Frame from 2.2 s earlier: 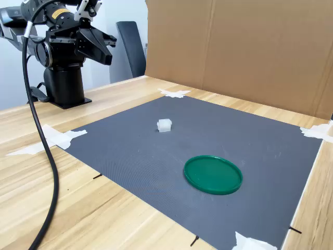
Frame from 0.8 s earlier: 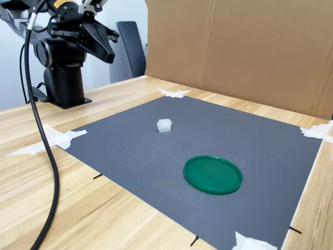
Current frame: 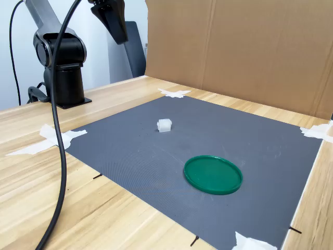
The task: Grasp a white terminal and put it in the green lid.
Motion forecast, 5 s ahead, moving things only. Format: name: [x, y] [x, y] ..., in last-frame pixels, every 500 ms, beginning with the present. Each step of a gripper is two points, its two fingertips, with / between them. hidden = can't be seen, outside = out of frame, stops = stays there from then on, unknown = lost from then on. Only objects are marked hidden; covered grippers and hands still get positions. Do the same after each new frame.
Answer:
black robot gripper: [121, 43]/[124, 41] [147, 27]/[148, 26] [178, 5]/[178, 4] [194, 5]/[191, 3] [174, 31]/[172, 30] [159, 55]/[157, 53] [157, 68]/[155, 66] [161, 82]/[154, 77] [163, 97]/[150, 89] [161, 107]/[149, 99] [167, 112]/[156, 104]

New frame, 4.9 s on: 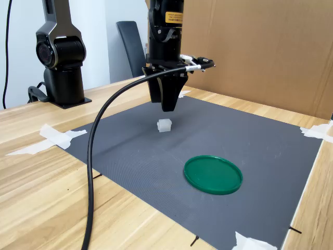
white terminal: [164, 125] [164, 125] [164, 125] [164, 125] [166, 124] [174, 119] [195, 124] [202, 153] [207, 166] stops
black robot gripper: [168, 110]/[157, 102] [164, 120]/[152, 110] [168, 123]/[158, 113] [167, 131]/[158, 121] [167, 131]/[161, 123] [174, 126]/[170, 119] [194, 131]/[191, 124] [199, 162]/[198, 152] [204, 176]/[204, 164] [214, 146]/[212, 134] [201, 67]/[200, 61]

